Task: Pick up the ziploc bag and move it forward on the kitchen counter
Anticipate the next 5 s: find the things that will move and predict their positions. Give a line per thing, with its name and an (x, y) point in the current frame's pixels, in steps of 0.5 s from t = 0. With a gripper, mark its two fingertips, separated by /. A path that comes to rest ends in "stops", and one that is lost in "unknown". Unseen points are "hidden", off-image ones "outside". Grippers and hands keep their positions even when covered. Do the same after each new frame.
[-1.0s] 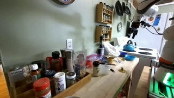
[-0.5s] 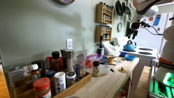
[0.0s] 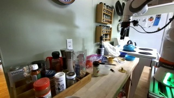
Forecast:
clear ziploc bag with pink seal: (95, 60) (95, 60) (95, 60) (95, 60) (95, 60) (95, 60) (95, 60) (95, 60) (94, 58) (92, 54) (91, 50)
gripper: (123, 39)/(121, 40) (108, 36)/(109, 37) (105, 36)/(106, 38) (94, 40)/(98, 42) (91, 50)/(96, 53) (92, 51)/(96, 54) (92, 53)/(96, 56) (92, 57)/(94, 59) (92, 57)/(92, 57) (93, 51)/(93, 51) (92, 40)/(92, 40)

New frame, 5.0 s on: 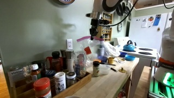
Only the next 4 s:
clear ziploc bag with pink seal: (91, 50) (90, 47) (86, 44) (81, 42) (75, 45) (74, 50) (76, 48) (80, 52) (78, 54)
gripper: (92, 40)/(92, 40) (90, 34)/(90, 34) (88, 33)/(88, 33) (82, 29)/(82, 29) (75, 33)/(75, 33) (72, 39)/(73, 40) (72, 31)/(77, 34) (73, 28)/(80, 33) (72, 32)/(79, 37)

